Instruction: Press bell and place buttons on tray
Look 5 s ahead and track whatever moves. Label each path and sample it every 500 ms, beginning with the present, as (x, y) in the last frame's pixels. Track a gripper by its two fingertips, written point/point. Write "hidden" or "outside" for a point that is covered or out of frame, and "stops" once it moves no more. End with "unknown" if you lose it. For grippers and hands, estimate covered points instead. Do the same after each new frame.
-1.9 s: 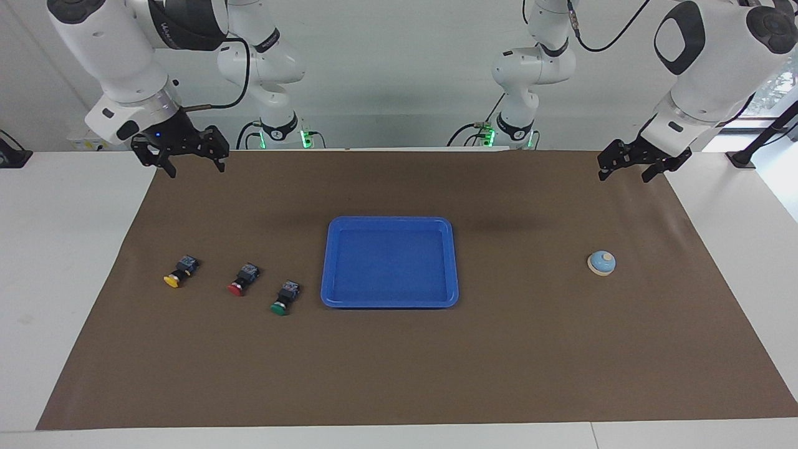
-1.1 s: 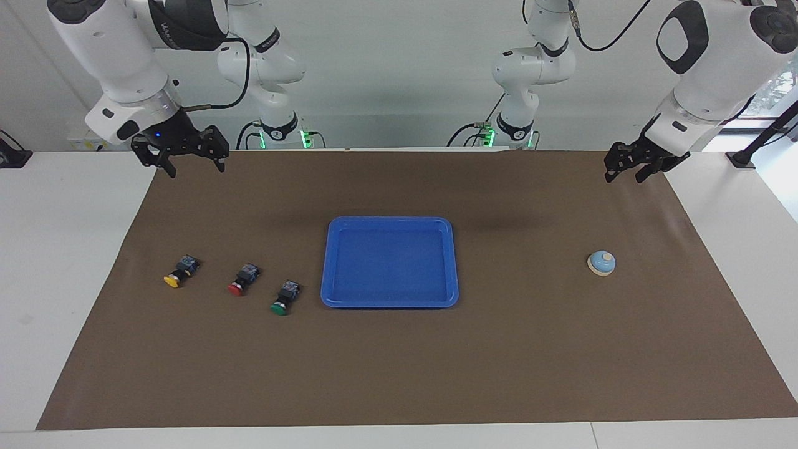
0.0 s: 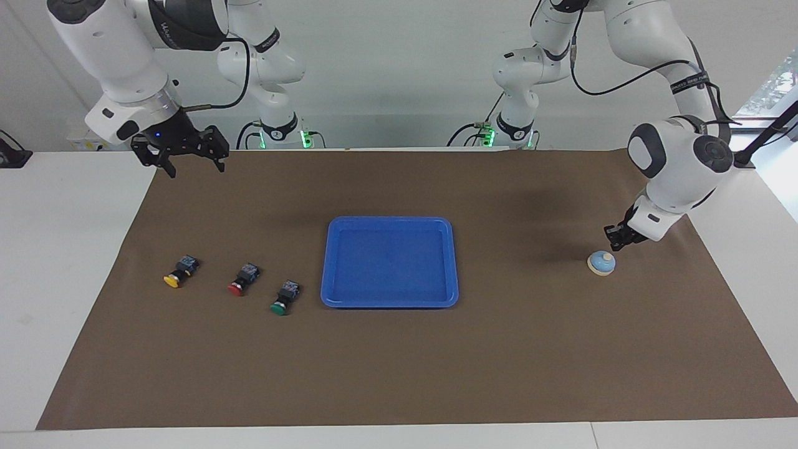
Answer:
robot's left gripper: (619, 247)/(619, 247) (610, 256)/(612, 256) (612, 218)/(641, 217) (609, 178)/(649, 177) (607, 178)/(646, 178) (608, 175)/(648, 174) stops
robot's right gripper: (174, 173)/(219, 168) (174, 173)/(219, 168) (174, 173)/(219, 168) (174, 173)/(219, 168) (174, 173)/(219, 168) (174, 173)/(219, 168) (174, 173)/(219, 168) (173, 172)/(218, 167) (196, 200)/(238, 199) (244, 266)/(282, 268) (265, 293)/(299, 299)

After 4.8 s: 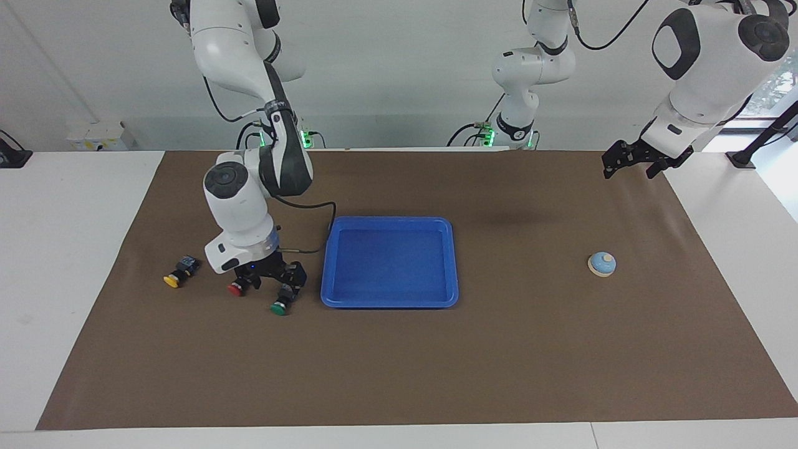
green push button: (286, 297) (286, 297) (286, 297) (285, 296) (318, 278) (350, 273) (359, 270) stops
robot's right gripper: (258, 286)/(294, 291) (268, 298)/(301, 305) (269, 296)/(301, 303) (279, 295)/(294, 300) (301, 277)/(318, 280) (353, 270)/(369, 270) (351, 270)/(367, 270) (320, 253)/(356, 256) (216, 258)/(252, 267) (214, 273)/(246, 281) (225, 278)/(255, 287)

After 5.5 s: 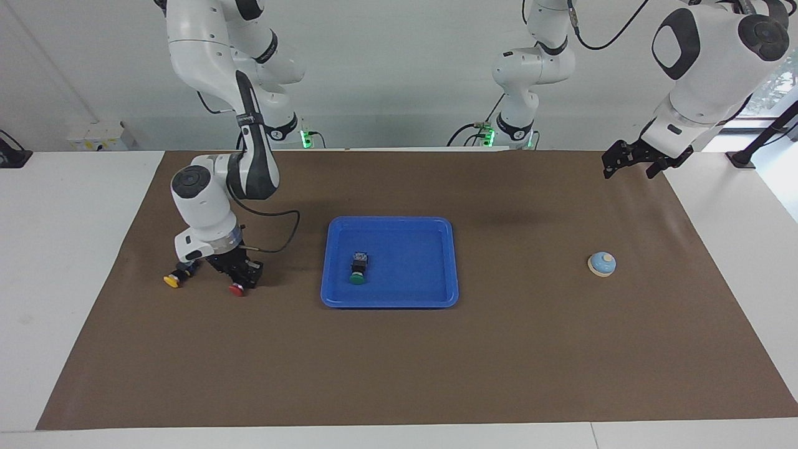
red push button: (244, 279) (267, 268) (357, 253) (384, 263) (392, 265) stops
robot's right gripper: (238, 282)/(252, 286) (259, 268)/(276, 271) (351, 253)/(368, 254) (383, 271)/(399, 271) (386, 267)/(403, 267) (356, 255)/(391, 259) (228, 264)/(266, 272) (153, 270)/(189, 279) (152, 271)/(185, 279) (167, 273)/(198, 281) (183, 272)/(196, 275)

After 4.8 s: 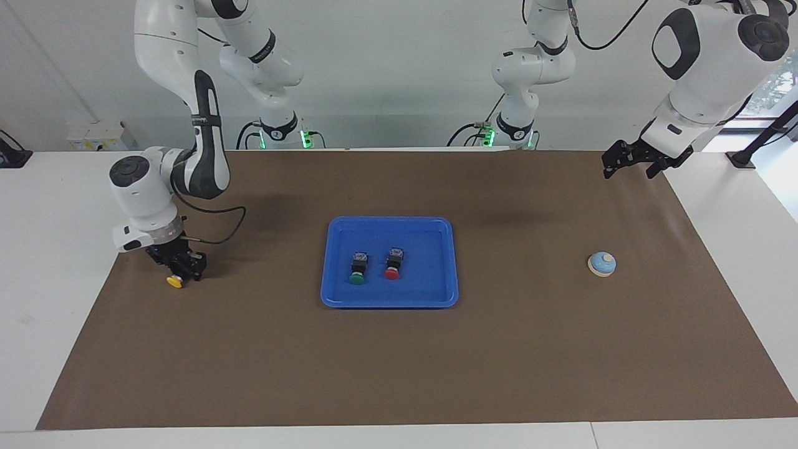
yellow push button: (183, 272) (216, 268) (262, 261) (360, 253) (415, 253) (420, 250) stops
robot's left gripper: (610, 174)/(650, 172) (610, 174)/(650, 172) (610, 174)/(650, 172) (610, 174)/(650, 172) (610, 174)/(650, 172) (610, 174)/(650, 172) (610, 174)/(650, 172) (610, 174)/(650, 172) (610, 174)/(650, 172) (625, 192)/(646, 190) (624, 239)/(624, 239)
robot's right gripper: (176, 273)/(197, 278) (188, 269)/(202, 272) (261, 260)/(278, 262) (370, 249)/(386, 248) (408, 256)/(423, 254) (412, 254)/(426, 251) (409, 248)/(435, 244) (345, 234)/(384, 236) (227, 217)/(270, 218) (177, 173)/(222, 171) (173, 166)/(218, 165)

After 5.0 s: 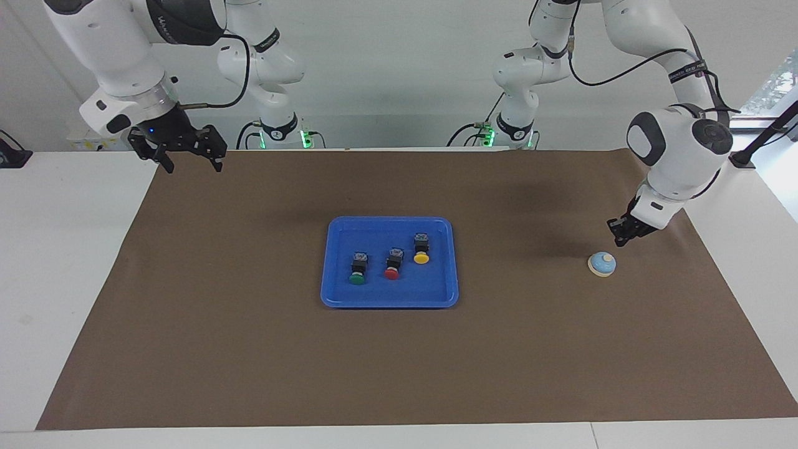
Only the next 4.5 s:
robot's left gripper: (623, 242)/(623, 242) (615, 259)/(615, 259) (608, 256)/(620, 255) (600, 198)/(637, 196) (601, 179)/(639, 177) (594, 182)/(633, 181) (594, 184)/(633, 183) (602, 180)/(642, 179) stops

